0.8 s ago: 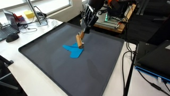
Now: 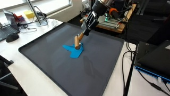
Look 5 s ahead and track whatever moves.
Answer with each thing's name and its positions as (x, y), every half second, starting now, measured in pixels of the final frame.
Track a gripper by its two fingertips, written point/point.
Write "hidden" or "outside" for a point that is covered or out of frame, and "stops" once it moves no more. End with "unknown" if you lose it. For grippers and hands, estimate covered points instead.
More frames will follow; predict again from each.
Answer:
wooden roller with handle: (79, 41) (78, 39) (75, 36) (72, 35) (73, 36) (74, 40) (76, 44) (75, 46) (74, 48) (72, 48) (64, 43)
gripper: (85, 28)/(86, 32) (85, 28)/(85, 31) (83, 25)/(84, 28) (82, 23)/(83, 27) (82, 23)/(84, 28) (83, 26)/(86, 31) (83, 29)/(87, 35) (80, 31)/(84, 37) (77, 33)/(82, 39) (71, 33)/(76, 37) (59, 26)/(63, 30)

